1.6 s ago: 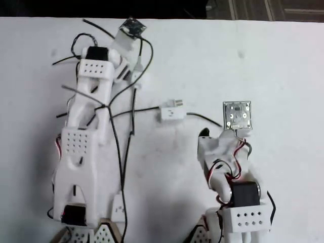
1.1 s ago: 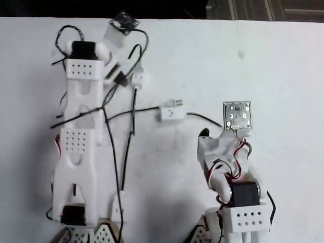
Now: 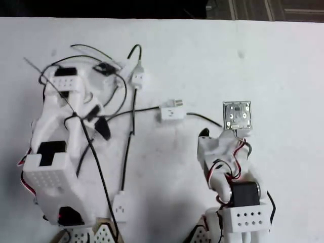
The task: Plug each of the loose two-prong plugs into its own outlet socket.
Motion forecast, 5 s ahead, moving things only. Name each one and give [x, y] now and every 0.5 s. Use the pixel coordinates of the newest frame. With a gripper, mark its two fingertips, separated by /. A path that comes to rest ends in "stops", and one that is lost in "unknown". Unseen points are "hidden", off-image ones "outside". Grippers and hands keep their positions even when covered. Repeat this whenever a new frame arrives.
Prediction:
white two-prong plug with black cord: [100, 131] [121, 135] [141, 139] [153, 142] [153, 142] [153, 142] [153, 142] [153, 142] [153, 143] [160, 148] [169, 154]
white two-prong plug with black cord: [171, 104] [177, 101] [183, 98] [186, 96] stops
left gripper: [108, 140]/[90, 124] [122, 142]/[104, 129] [136, 144]/[118, 135] [147, 148]/[129, 139] [136, 146]/[115, 136] [106, 145]/[81, 140] [93, 159]/[69, 156] stops
right gripper: [206, 129]/[226, 129] [206, 129]/[226, 129] [206, 129]/[226, 129] [210, 127]/[230, 127] [208, 129]/[229, 128] [189, 145]/[206, 135] [168, 156]/[177, 139] [157, 152]/[159, 134] [153, 151]/[154, 135] [155, 154]/[156, 142] [161, 157]/[163, 148]

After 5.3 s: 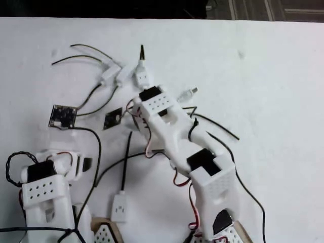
white two-prong plug with black cord: [169, 154] [167, 155] [166, 157] [167, 151] [163, 137] [154, 138] [158, 137] [166, 134] [180, 128] [195, 122] [201, 120]
left gripper: [92, 160]/[68, 158] [92, 160]/[68, 158] [92, 160]/[68, 158] [92, 157]/[68, 155] [99, 139]/[73, 138] [130, 125]/[104, 120] [145, 130]/[119, 124] [140, 127]/[111, 121] [122, 129]/[92, 124] [123, 155]/[97, 146] [128, 174]/[107, 161]
right gripper: [163, 156]/[164, 149] [162, 158]/[163, 150] [161, 160]/[163, 152] [162, 156]/[166, 148] [160, 142]/[167, 136] [148, 139]/[157, 134] [148, 140]/[161, 134] [157, 133]/[170, 129] [172, 125]/[185, 123] [187, 117]/[200, 117] [194, 115]/[207, 115]

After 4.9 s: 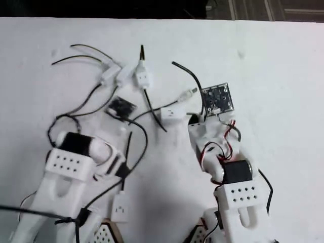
white outlet socket with black cord: [119, 207] [119, 207] [118, 206] [118, 205] [118, 204] [112, 194] [109, 172] [120, 144] [120, 144] [120, 143] [119, 140]
left gripper: [128, 175]/[106, 162] [130, 169]/[112, 157] [129, 165]/[119, 159] [135, 165]/[129, 160] [136, 166]/[129, 162] [137, 160]/[128, 154] [138, 152]/[125, 144] [137, 152]/[116, 137] [124, 172]/[105, 156] [121, 159]/[104, 145] [120, 153]/[105, 139]

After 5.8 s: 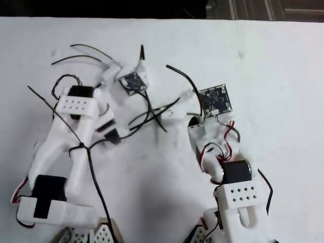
white two-prong plug with black cord: [201, 122] [201, 122] [201, 122] [199, 123] [190, 126] [174, 132] [148, 142] [134, 149] [135, 150] [139, 152] [138, 154]
white outlet socket with black cord: [116, 135] [116, 134] [120, 133] [143, 146] [140, 149] [141, 151] [145, 149] [148, 147] stops
white outlet socket with black cord: [173, 113] [173, 113] [175, 114] [183, 118] stops
left gripper: [118, 143]/[106, 130] [120, 146]/[106, 131] [123, 144]/[111, 130] [140, 156]/[125, 142] [113, 146]/[95, 138] [92, 144]/[72, 140] [80, 153]/[62, 152] [73, 159]/[57, 159] stops
right gripper: [193, 117]/[206, 117] [193, 117]/[206, 117] [193, 117]/[206, 117] [191, 119]/[204, 118] [182, 124]/[194, 121] [165, 132]/[177, 127] [140, 143]/[151, 137] [125, 150]/[135, 144] [127, 151]/[137, 145] [130, 153]/[140, 146] [131, 156]/[140, 148]

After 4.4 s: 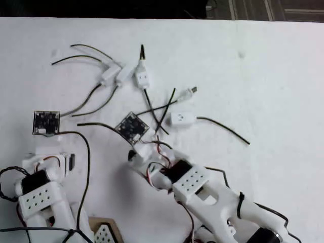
white two-prong plug with black cord: [139, 152] [138, 153] [138, 155] [138, 156] [141, 156] [145, 153] [144, 151] [141, 154] [141, 154] [139, 154] [138, 154]
right gripper: [130, 152]/[140, 146] [131, 155]/[140, 148] [131, 158]/[139, 149] [132, 159]/[140, 150] [135, 157]/[144, 150] [139, 154]/[148, 147] [136, 151]/[146, 145] [132, 154]/[143, 147] [132, 155]/[143, 148] [131, 155]/[141, 148] [130, 156]/[140, 148]

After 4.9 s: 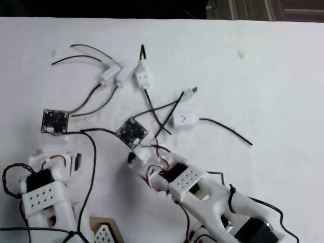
white two-prong plug with black cord: [138, 154] [137, 155] [138, 155] [135, 155] [136, 154] [142, 154] [145, 154] [146, 153] [146, 153] [146, 153] [141, 161]
right gripper: [130, 155]/[140, 148] [130, 158]/[139, 150] [132, 157]/[140, 149] [128, 157]/[137, 148] [127, 157]/[137, 147] [129, 159]/[140, 147] [128, 154]/[143, 139] [139, 147]/[156, 132] [155, 154]/[169, 141] [140, 168]/[154, 152] [138, 171]/[149, 157]

